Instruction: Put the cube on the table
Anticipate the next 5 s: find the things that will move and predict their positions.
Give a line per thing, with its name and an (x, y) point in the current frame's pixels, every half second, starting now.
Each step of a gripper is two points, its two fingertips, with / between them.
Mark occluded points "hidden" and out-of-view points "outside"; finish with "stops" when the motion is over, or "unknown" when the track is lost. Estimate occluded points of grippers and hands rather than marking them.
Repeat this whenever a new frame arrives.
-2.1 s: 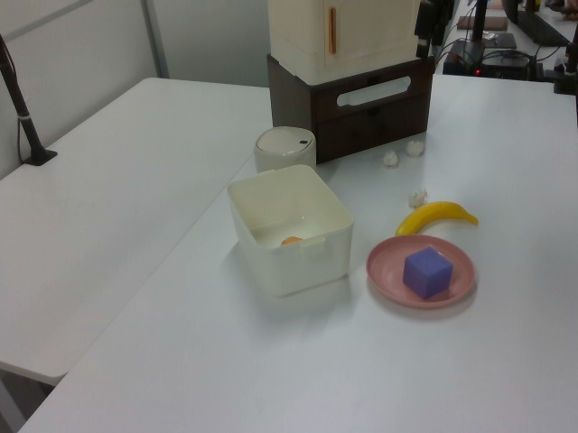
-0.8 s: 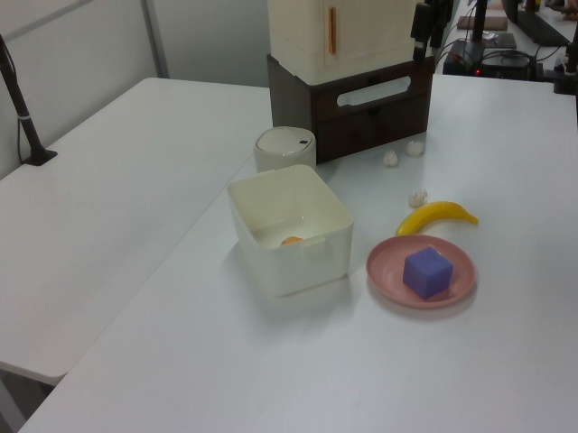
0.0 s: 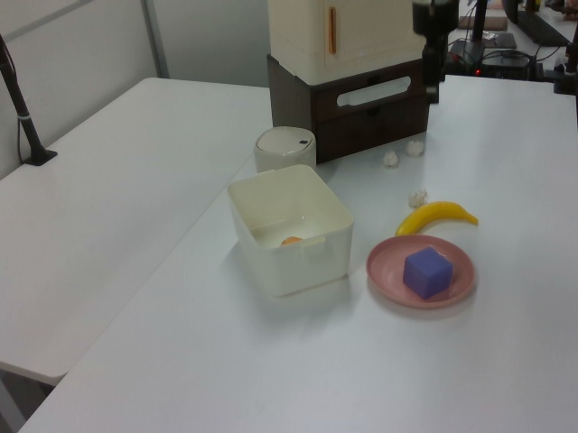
gripper: (438, 85)/(432, 105) (430, 135)/(427, 160) (442, 174)/(445, 204) (433, 218)/(434, 255) (429, 235)/(428, 275) (431, 240)/(430, 279) (428, 230)/(425, 269) (429, 231)/(426, 270) (433, 242)/(416, 278) (448, 254)/(419, 285) (455, 266)/(430, 291)

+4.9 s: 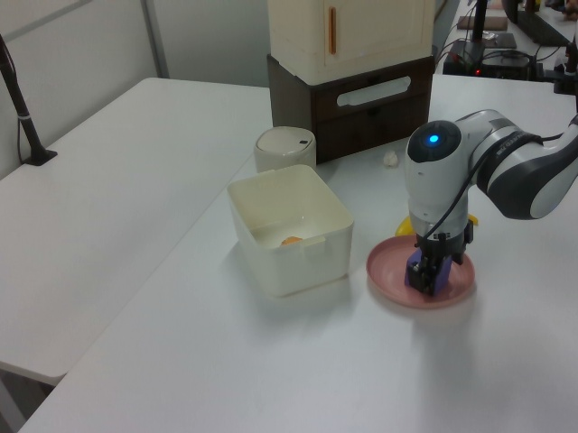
purple cube: (428, 272) (418, 254) (382, 227) (378, 226) (381, 229) (392, 250) (395, 255) (395, 255) (395, 255) (393, 250) (385, 209)
gripper: (456, 263)/(428, 291) (442, 259)/(424, 274) (416, 241)/(410, 245) (408, 228)/(403, 231) (420, 220)/(390, 237) (409, 206)/(372, 225) (409, 211)/(372, 231) (416, 237)/(379, 259) (418, 246)/(383, 268) (409, 251)/(389, 263) (399, 212)/(378, 221)

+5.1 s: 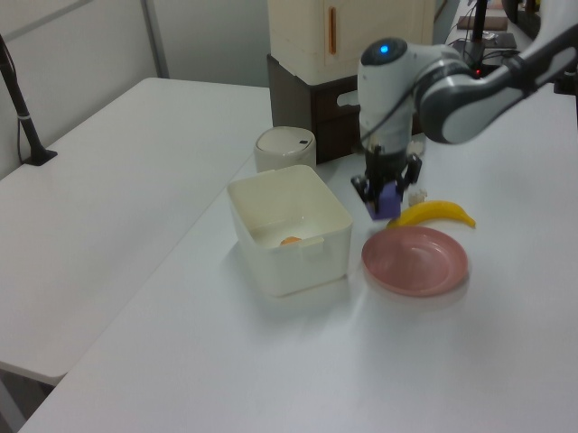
purple cube: (383, 198) (386, 186) (371, 194) stops
gripper: (398, 201)/(377, 209) (406, 165)/(373, 173) (406, 154)/(368, 164) (427, 95)/(395, 109) (445, 46)/(418, 60) (457, 22)/(432, 33) (461, 25)/(436, 36) (443, 43)/(415, 53) (433, 53)/(411, 66) (433, 53)/(411, 66) (441, 54)/(419, 68)

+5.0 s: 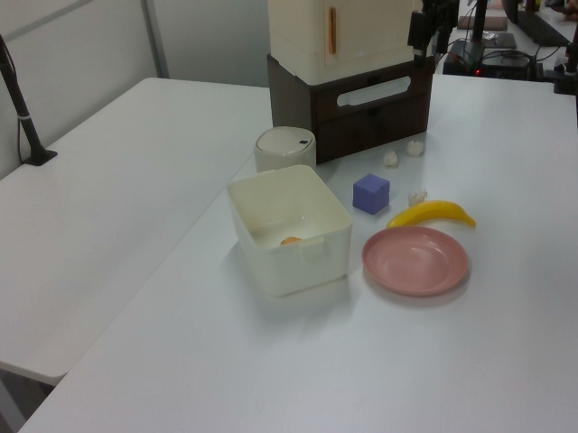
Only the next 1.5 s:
gripper: (441, 55)/(420, 68) (454, 40)/(432, 53) (455, 26)/(434, 39) (426, 54)/(405, 67)

